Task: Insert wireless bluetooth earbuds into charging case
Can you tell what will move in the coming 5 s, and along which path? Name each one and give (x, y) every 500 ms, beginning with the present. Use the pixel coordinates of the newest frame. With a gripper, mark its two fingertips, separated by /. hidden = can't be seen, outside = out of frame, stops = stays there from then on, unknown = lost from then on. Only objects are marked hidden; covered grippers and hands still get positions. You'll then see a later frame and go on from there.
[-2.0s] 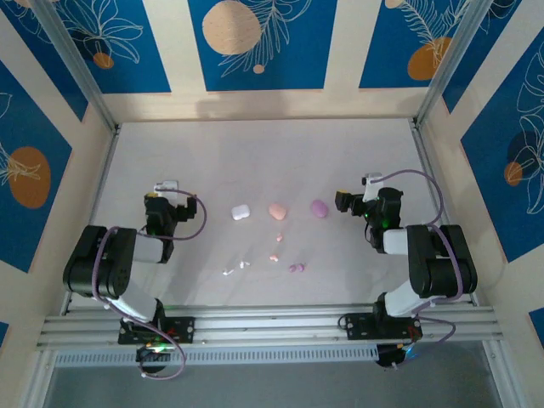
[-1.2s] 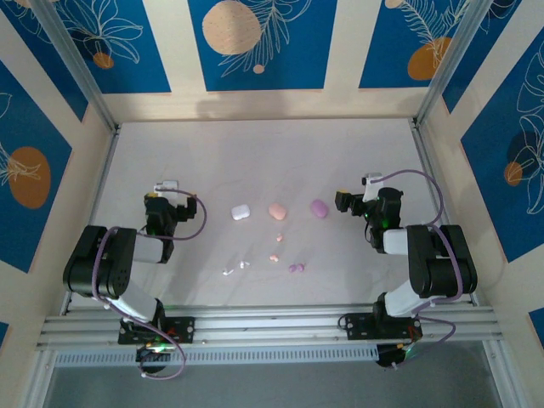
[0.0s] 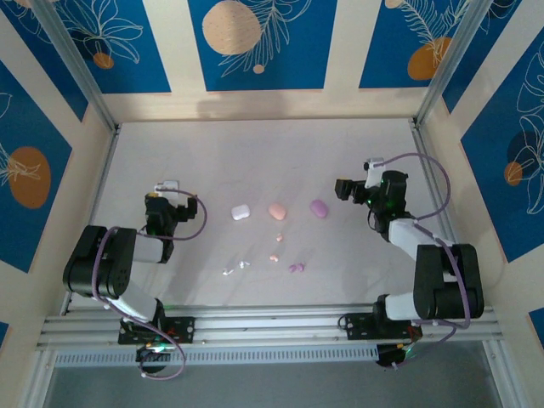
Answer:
purple charging case: (319, 208) (319, 208) (319, 208) (319, 208) (319, 209) (319, 210) (320, 211) (304, 196) (300, 194) (302, 195) (305, 195)
robot's left gripper: (159, 194)/(189, 194) (151, 189)/(182, 187) (162, 187)/(186, 178) (182, 192)/(200, 183) (187, 189)/(203, 181) (195, 189)/(209, 182) (206, 188)/(219, 182) (243, 181)/(255, 180) (282, 190)/(294, 191) (297, 191)/(303, 191) (300, 192)/(302, 190)
robot's right gripper: (349, 176)/(377, 178) (326, 193)/(347, 193) (320, 203)/(340, 198) (317, 206)/(334, 200) (319, 209)/(332, 203) (320, 211)/(333, 205) (321, 209)/(330, 205) (306, 191)/(314, 183) (301, 193)/(308, 183) (301, 195)/(308, 185) (307, 199)/(318, 184)

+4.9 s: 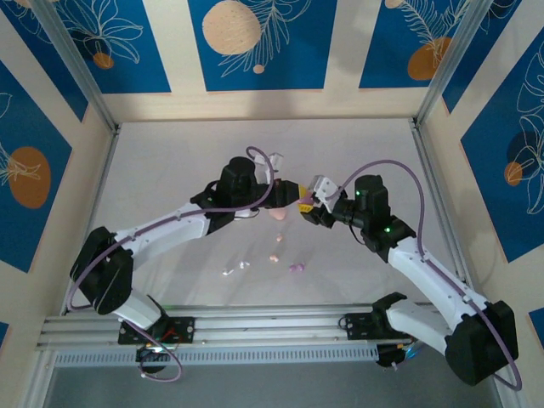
robot's left gripper: (301, 190)/(303, 190) (301, 185)/(303, 183) (300, 183)/(302, 181) (300, 183)/(302, 181) (291, 179)/(300, 181) (291, 182)/(298, 200) (294, 189)/(299, 204) (296, 189)/(301, 203) stops

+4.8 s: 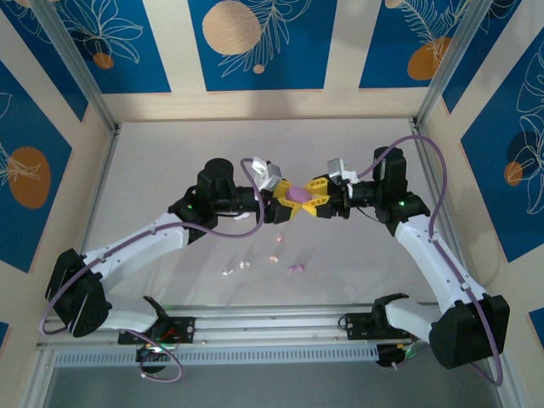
purple charging case: (298, 195) (299, 195) (300, 193) (301, 191) (302, 193) (303, 192) (303, 193) (301, 194) (300, 193) (296, 191) (287, 190)
robot's left gripper: (298, 191)/(302, 205) (298, 194)/(301, 205) (299, 194)/(302, 205) (300, 190)/(302, 199) (302, 196)/(304, 205) (303, 194)/(306, 206) (304, 194)/(308, 210) (306, 194)/(310, 211) (307, 198)/(309, 208) (306, 197)/(309, 206) (290, 193)/(295, 202)
robot's right gripper: (303, 195)/(305, 185) (303, 195)/(305, 185) (304, 196)/(305, 185) (306, 188)/(309, 176) (307, 178)/(311, 170) (308, 179)/(308, 177) (309, 179)/(310, 176) (307, 179)/(308, 176) (308, 179)/(309, 176) (307, 182)/(313, 171) (341, 166)/(353, 167)

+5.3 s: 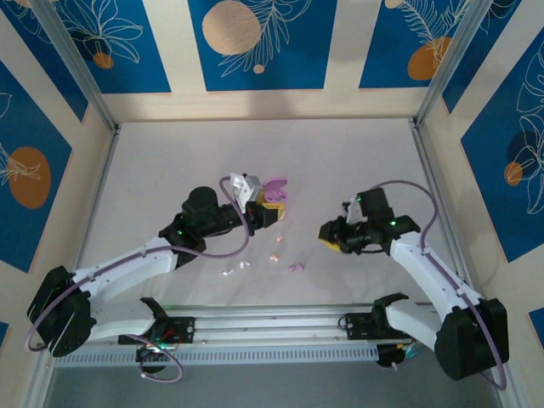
purple charging case: (275, 190) (259, 184) (253, 182) stops
robot's left gripper: (277, 193)/(283, 201) (262, 186)/(269, 194) (255, 182)/(262, 190) stops
robot's right gripper: (325, 233)/(332, 238) (300, 253)/(310, 254) (287, 248)/(295, 247) (285, 256)/(294, 255) (289, 262)/(298, 261) (292, 266)/(301, 264) stops

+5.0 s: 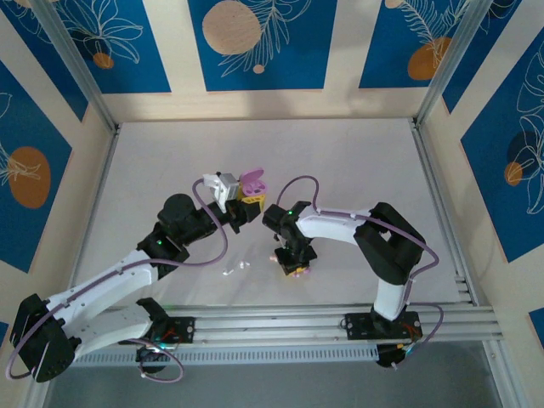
purple charging case: (253, 183) (254, 184) (262, 188) (269, 197) (273, 198) (277, 198) (282, 198) (283, 198) (283, 195) stops
purple earbud: (297, 275) (296, 238) (299, 209) (298, 203) (297, 203) (295, 203) (293, 202) (292, 200) (291, 199) (290, 196) (289, 195)
robot's left gripper: (255, 184)/(263, 192) (256, 185)/(263, 193) (264, 190)/(271, 198) (270, 197)/(276, 206) (275, 202)/(280, 211) (281, 200)/(286, 210) (285, 198)/(289, 208) (287, 198)/(291, 208) (288, 198)/(292, 207) stops
robot's right gripper: (296, 266)/(301, 264) (295, 233)/(299, 233) (297, 195)/(298, 198) (297, 189)/(297, 193) (296, 186)/(296, 190) (294, 188)/(295, 190) (292, 190)/(293, 191) (292, 187)/(293, 188) (291, 187)/(293, 188) (292, 181)/(294, 182) (291, 180)/(294, 181)

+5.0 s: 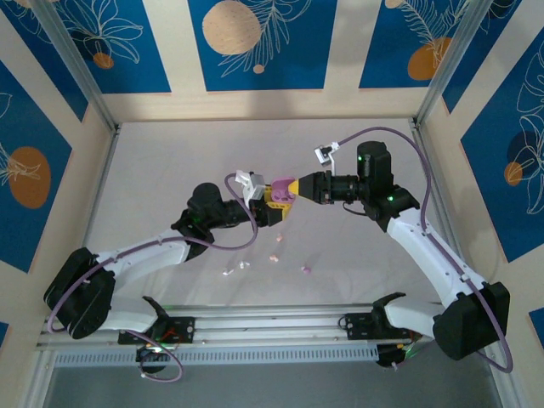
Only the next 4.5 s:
purple charging case: (283, 191) (283, 191) (280, 190) (276, 188) (273, 186) stops
purple earbud: (289, 195) (289, 196) (286, 194) (282, 192) stops
robot's left gripper: (288, 194)/(292, 203) (288, 195)/(292, 204) (288, 195)/(292, 204) (283, 188)/(288, 198) (277, 186)/(283, 196) stops
robot's right gripper: (291, 180)/(294, 181) (291, 183)/(295, 184) (293, 183)/(299, 184) (319, 182)/(328, 182) (323, 248)/(332, 254) (308, 261)/(319, 268) (306, 259)/(315, 266) (305, 259)/(313, 265) (303, 259)/(310, 263) (299, 252)/(305, 256)

